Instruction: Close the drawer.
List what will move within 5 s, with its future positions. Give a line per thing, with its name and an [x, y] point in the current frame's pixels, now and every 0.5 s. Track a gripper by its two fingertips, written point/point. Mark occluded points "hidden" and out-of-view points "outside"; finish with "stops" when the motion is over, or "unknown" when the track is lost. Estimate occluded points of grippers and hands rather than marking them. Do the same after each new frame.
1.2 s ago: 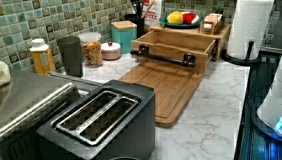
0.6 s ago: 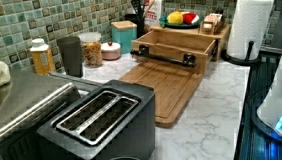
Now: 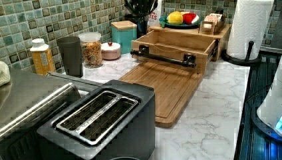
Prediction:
wooden drawer with black handle: [174, 51] [174, 51] [174, 51] [174, 51] [176, 49] [180, 46] [184, 43] [186, 41] stops
black robot gripper: [143, 34]/[145, 34] [142, 50]/[144, 50] [143, 60]/[145, 60] [147, 66]/[150, 66] [153, 64]/[156, 64] [162, 58]/[165, 57] [171, 52]/[174, 51] [175, 49]/[178, 48] stops

